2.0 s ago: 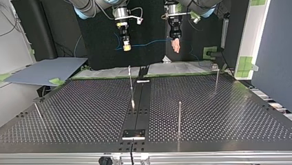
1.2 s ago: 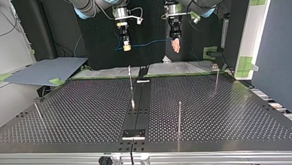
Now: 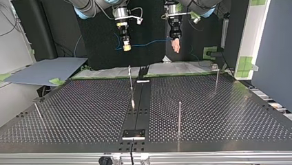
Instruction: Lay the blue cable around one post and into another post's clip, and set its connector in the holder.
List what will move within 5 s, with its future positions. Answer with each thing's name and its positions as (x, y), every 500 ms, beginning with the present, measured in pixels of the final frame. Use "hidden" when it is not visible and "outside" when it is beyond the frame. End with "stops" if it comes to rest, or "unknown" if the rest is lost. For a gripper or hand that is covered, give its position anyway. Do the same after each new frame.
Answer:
blue cable: (156, 41) (156, 41) (156, 41) (156, 41) (155, 37) (154, 30) (154, 32) (153, 41) (153, 51) (153, 60) (160, 73)
robot's left gripper: (175, 45) (175, 45) (175, 45) (175, 44) (175, 44) (171, 30) (172, 28) (167, 31) (166, 44) (171, 62) (190, 81)
robot's right gripper: (127, 48) (127, 48) (127, 48) (127, 48) (127, 47) (127, 37) (126, 39) (128, 48) (127, 60) (124, 69) (120, 77)

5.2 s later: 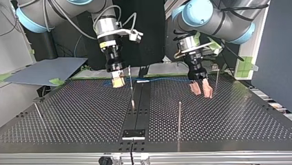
blue cable: (164, 78) (170, 91) (166, 102) (162, 110) (159, 119) (157, 119) (157, 113) (156, 111) (155, 109) (154, 106) (154, 101)
robot's left gripper: (199, 87) (224, 106) (216, 118) (207, 124) (201, 128) (198, 120) (194, 114) (191, 112) stops
robot's right gripper: (120, 81) (122, 89) (116, 102) (111, 114) (103, 127) (107, 124) (109, 116) (101, 110) (87, 103) (88, 89) (95, 74)

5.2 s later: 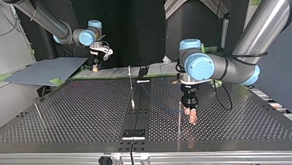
blue cable: (153, 99) (153, 96) (152, 93) (153, 93) (153, 91) (153, 87) (153, 86) (152, 87) (152, 88) stops
robot's right gripper: (97, 68) (102, 53) (104, 51) (105, 53) (105, 51) (108, 39) (109, 42) (109, 46) (107, 51) (104, 60) (103, 65)

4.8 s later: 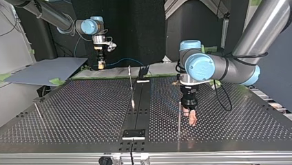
robot's left gripper: (188, 113) (188, 113) (191, 112) (190, 108) (186, 101) (192, 100) (205, 97) (216, 104) (201, 104) stops

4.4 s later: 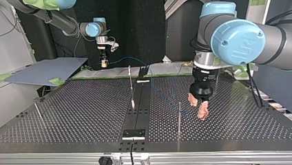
robot's left gripper: (198, 103) (199, 103) (198, 102) (198, 102) (205, 102) (200, 102) (186, 92) (164, 75) (155, 60) (150, 43) (146, 25)
robot's right gripper: (105, 64) (105, 64) (105, 64) (105, 64) (105, 64) (105, 64) (105, 64) (106, 63) (102, 62) (99, 66) (101, 66)

